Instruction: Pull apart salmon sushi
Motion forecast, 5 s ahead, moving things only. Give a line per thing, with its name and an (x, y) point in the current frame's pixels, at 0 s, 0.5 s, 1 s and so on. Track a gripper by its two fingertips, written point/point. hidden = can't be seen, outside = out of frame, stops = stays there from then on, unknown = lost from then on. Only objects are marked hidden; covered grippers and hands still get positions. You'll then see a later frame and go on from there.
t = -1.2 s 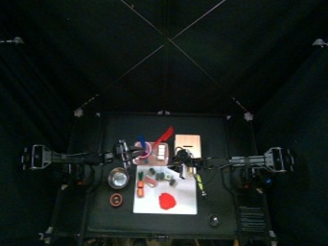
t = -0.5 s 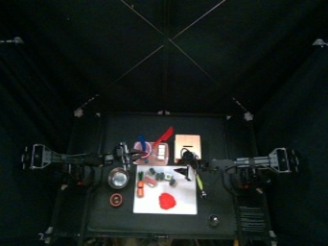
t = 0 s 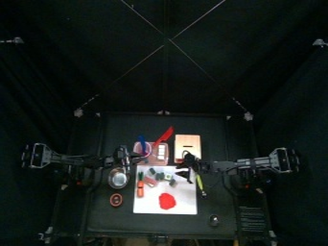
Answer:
salmon sushi toy: (150, 182) (150, 182) (150, 182) (150, 182) (150, 182) (150, 182) (150, 182) (151, 182) (152, 181) (151, 177) (151, 171)
left gripper: (145, 157)/(145, 155) (145, 167)/(145, 165) (143, 171)/(143, 170) (138, 170)/(138, 169) (135, 170)/(135, 169) (136, 170)/(136, 169) (136, 170)/(136, 169) (136, 170)/(136, 169) (136, 170)/(136, 169) (136, 170)/(136, 166) (137, 171)/(137, 161)
right gripper: (174, 173)/(176, 167) (172, 179)/(173, 173) (164, 184)/(166, 177) (153, 186)/(155, 179) (147, 187)/(149, 179) (146, 186)/(149, 178) (147, 185)/(150, 178) (147, 185)/(150, 178) (148, 184)/(151, 179) (149, 180)/(151, 175) (149, 174)/(152, 168)

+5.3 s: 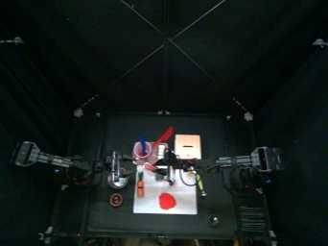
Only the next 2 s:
salmon sushi toy: (150, 167) (154, 168) (156, 169) stops
left gripper: (137, 172)/(137, 158) (146, 171)/(145, 158) (155, 175)/(155, 163) stops
right gripper: (149, 171)/(153, 165) (154, 172)/(156, 165) (157, 172)/(158, 166) stops

